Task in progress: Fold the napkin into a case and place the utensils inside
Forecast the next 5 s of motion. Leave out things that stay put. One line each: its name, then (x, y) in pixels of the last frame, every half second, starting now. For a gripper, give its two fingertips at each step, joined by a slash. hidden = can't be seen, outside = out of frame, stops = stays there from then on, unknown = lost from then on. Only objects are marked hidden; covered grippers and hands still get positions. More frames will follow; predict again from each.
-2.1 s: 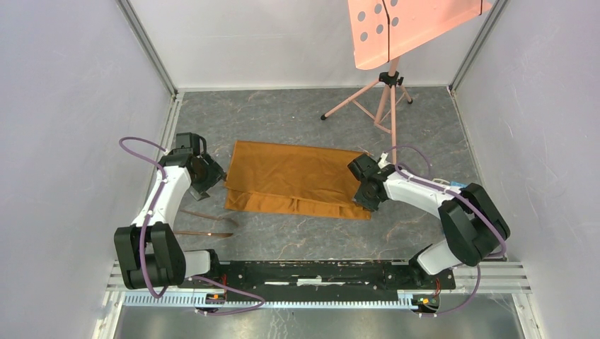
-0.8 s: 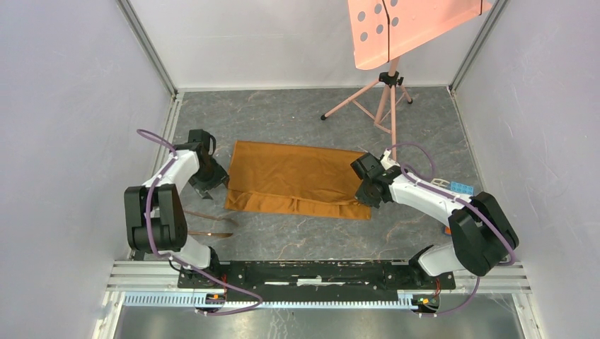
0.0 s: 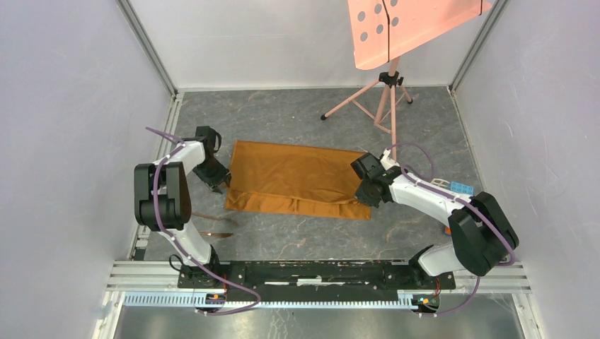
robot's left gripper: (221, 192)/(228, 186) (223, 183)/(223, 183) (220, 193)/(223, 190) (223, 193)/(229, 188) (227, 187)/(229, 186) (225, 177)/(225, 177) (232, 197)/(232, 197) (229, 200)/(229, 200) (228, 203)/(228, 203) stops
robot's right gripper: (361, 200)/(361, 200) (362, 199)/(362, 199) (365, 202)/(365, 202) (365, 202)/(365, 202) (365, 203)/(365, 203) (365, 202)/(365, 202) (368, 205)/(368, 205) (372, 210)/(372, 210) (372, 213)/(372, 213) stops

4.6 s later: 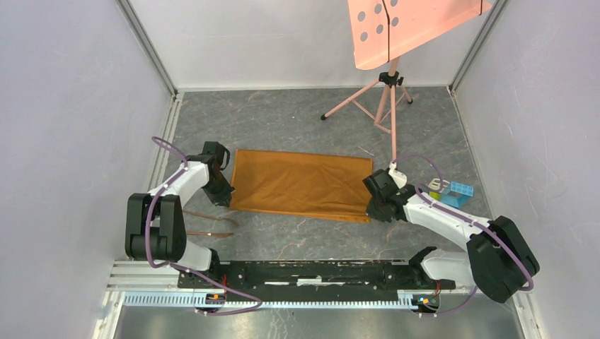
robot's left gripper: (227, 204)/(227, 204) (226, 205)/(226, 205) (226, 201)/(226, 201) (225, 203)/(225, 203) (225, 201)/(225, 201) (217, 187)/(234, 176) (253, 158)/(266, 145) (245, 155)/(258, 142) (243, 149)/(256, 135) (236, 148)/(250, 134) (243, 146)/(256, 131)
robot's right gripper: (371, 215)/(371, 215) (370, 216)/(370, 216) (369, 216)/(369, 216) (368, 217)/(368, 217) (366, 218)/(366, 218) (355, 197)/(378, 197) (341, 171)/(359, 167) (345, 172)/(363, 167) (341, 166)/(358, 162) (346, 161)/(364, 157) (344, 161)/(362, 157)

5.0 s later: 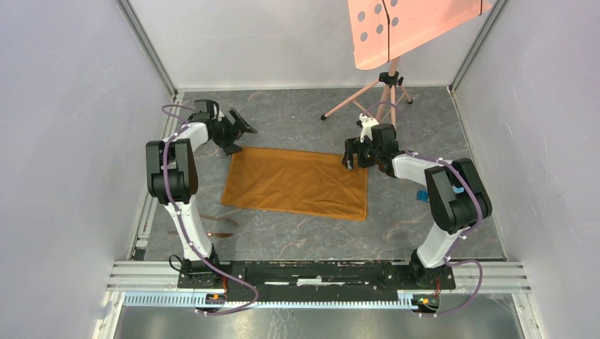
robot's left gripper: (243, 148)/(256, 132) (233, 146)/(248, 131) (273, 165)/(294, 159) (268, 186)/(289, 180) (251, 155)/(266, 141) (238, 157)/(255, 143) (262, 152)/(282, 144) stops
robot's right gripper: (344, 161)/(362, 157) (348, 152)/(367, 146) (332, 186)/(349, 179) (349, 208)/(364, 203) (331, 159)/(345, 157) (346, 162)/(365, 157) (356, 173)/(375, 171) (355, 177)/(367, 176) (356, 181)/(366, 180) (356, 182)/(357, 182) (365, 173)/(365, 173)

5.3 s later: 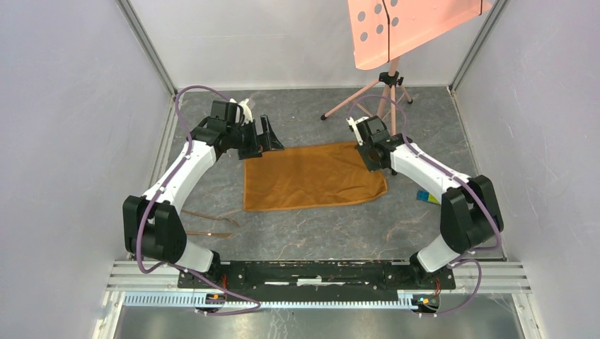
orange cloth napkin: (313, 177) (320, 178) (302, 180) (294, 180) stops
robot's left gripper: (263, 154)/(283, 148) (256, 156)/(276, 150) (225, 160)/(246, 150) (223, 162)/(244, 151) (225, 161)/(245, 151) (226, 162)/(246, 151) (227, 162)/(247, 152) (226, 162)/(247, 152) (247, 174)/(266, 167) (260, 171)/(277, 162) (268, 153)/(282, 142)
robot's right gripper: (375, 164)/(375, 164) (376, 163)/(376, 163) (299, 173)/(299, 173) (278, 173)/(278, 173) (268, 178)/(276, 173) (289, 173)/(306, 167) (282, 177)/(294, 175) (252, 144)/(263, 144) (299, 188)/(308, 183) (315, 203)/(320, 199) (316, 205)/(321, 201)

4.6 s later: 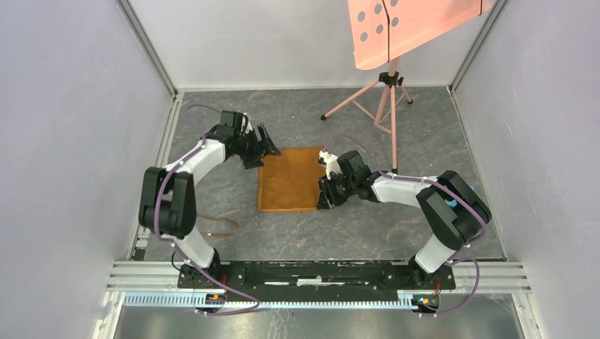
orange cloth napkin: (292, 180) (296, 182) (299, 184) (302, 189) (304, 187) (313, 185) (315, 186) (315, 186) (315, 188) (317, 195) (317, 195)
robot's left gripper: (265, 163)/(280, 154) (266, 154)/(280, 143) (256, 169)/(272, 157) (266, 189)/(283, 177) (269, 187)/(286, 174) (280, 201)/(296, 190) (283, 198)/(297, 188) (282, 205)/(295, 195) (282, 207)/(295, 198) (294, 223)/(308, 214) (286, 212)/(304, 205)
robot's right gripper: (317, 206)/(323, 203) (316, 204)/(321, 201) (327, 190)/(334, 187) (323, 175)/(332, 171) (334, 181)/(340, 178) (326, 161)/(336, 157) (285, 175)/(288, 175) (277, 169)/(281, 169) (270, 144)/(277, 144) (331, 161)/(343, 158) (362, 202)/(368, 202)

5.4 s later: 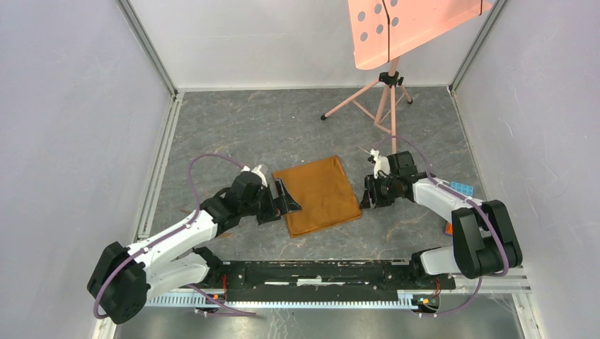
robot's left gripper: (282, 216)/(300, 208) (281, 216)/(300, 208) (281, 216)/(300, 208) (281, 215)/(300, 208) (281, 216)/(299, 208) (278, 218)/(297, 210) (277, 217)/(296, 210) (276, 218)/(295, 211) (278, 221)/(289, 217) (277, 228)/(284, 225) (279, 230)/(285, 227)
robot's right gripper: (360, 207)/(366, 206) (357, 209)/(361, 208) (356, 210)/(358, 209) (355, 213)/(357, 212) (355, 215)/(355, 215) (352, 211)/(352, 211) (350, 215)/(353, 214) (353, 216)/(354, 216) (346, 213)/(346, 213) (296, 189)/(296, 189) (279, 179)/(279, 179)

